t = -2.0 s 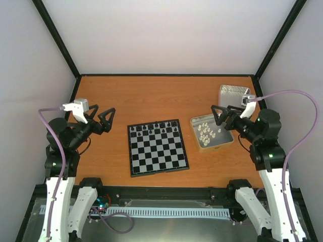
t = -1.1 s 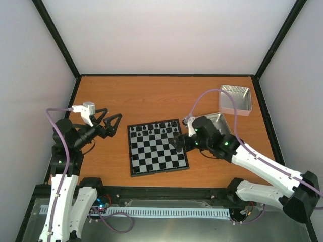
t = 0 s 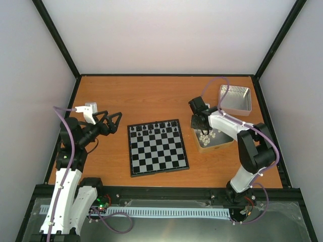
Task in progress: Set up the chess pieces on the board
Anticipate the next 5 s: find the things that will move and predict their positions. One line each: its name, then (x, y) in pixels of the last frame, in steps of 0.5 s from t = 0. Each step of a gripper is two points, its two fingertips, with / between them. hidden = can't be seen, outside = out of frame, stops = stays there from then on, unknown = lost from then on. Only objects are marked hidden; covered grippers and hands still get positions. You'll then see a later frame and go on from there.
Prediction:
robot's left gripper: (107, 112)/(121, 114) (107, 111)/(120, 113) (105, 112)/(120, 113) (106, 121)/(120, 119) (107, 124)/(121, 121) (109, 124)/(122, 122) (109, 124)/(122, 123) (107, 121)/(121, 120) stops
robot's right gripper: (198, 125)/(202, 125) (199, 126)/(203, 126) (200, 124)/(202, 124) (178, 132)/(180, 131) (165, 160)/(167, 158) (161, 163)/(162, 162) (160, 165)/(167, 158) (181, 128)/(192, 127) (202, 127)/(210, 128) (203, 131)/(208, 132) (204, 132)/(208, 133)

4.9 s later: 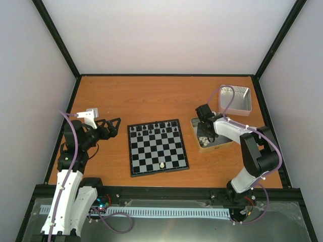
robot's right gripper: (204, 132)/(208, 133) (204, 130)/(208, 131) (205, 129)/(207, 129) (205, 123)/(206, 123) (181, 129)/(183, 129) (157, 149)/(158, 149) (154, 164)/(155, 163) (153, 167)/(156, 165) (152, 147)/(158, 143) (205, 119)/(213, 120) (211, 122)/(219, 124)

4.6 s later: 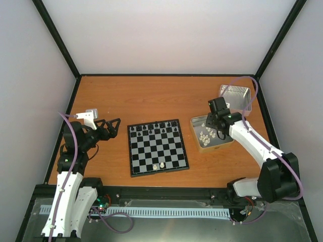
white chess pawn: (207, 127) hidden hidden hidden hidden hidden hidden hidden hidden hidden (181, 156)
robot's right gripper: (211, 121)/(219, 123) (210, 124)/(217, 125) (206, 125)/(211, 125) (207, 127)/(210, 127) (209, 126)/(210, 126) (209, 113)/(210, 113) (187, 119)/(188, 119) (174, 131)/(175, 131) (179, 152)/(180, 152) (180, 155)/(181, 155) (178, 154)/(185, 152)

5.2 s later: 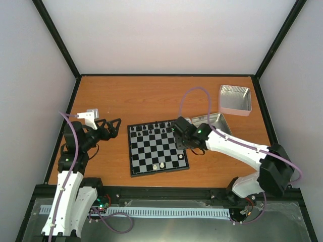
robot's right gripper: (179, 142)/(188, 140) (203, 125)/(213, 126) (207, 127)/(216, 129) (205, 128)/(212, 129) (205, 122)/(210, 123) (206, 124)/(208, 124) (207, 120)/(208, 120) (185, 130)/(186, 130) (172, 152)/(173, 152) (173, 157)/(175, 156) (176, 140)/(181, 138)

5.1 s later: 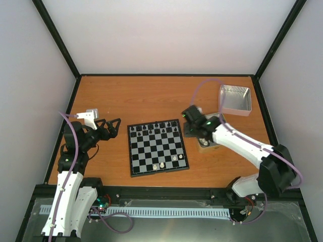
robot's right gripper: (188, 129)/(193, 129) (204, 124)/(209, 125) (201, 124)/(205, 124) (205, 120)/(206, 120) (184, 128)/(185, 128) (169, 151)/(170, 151) (166, 158)/(167, 158) (165, 158)/(168, 156) (180, 133)/(186, 132) (211, 125)/(215, 125) (207, 126)/(210, 127)

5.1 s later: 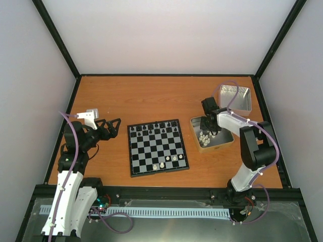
robot's right gripper: (207, 127)/(211, 127) (208, 128)/(209, 128) (183, 124)/(184, 124) (163, 150)/(163, 150) (160, 157)/(161, 157) (158, 157)/(161, 156) (160, 145)/(164, 143) (199, 126)/(205, 127) (219, 131)/(225, 132) (219, 129)/(224, 130) (219, 129)/(221, 129)

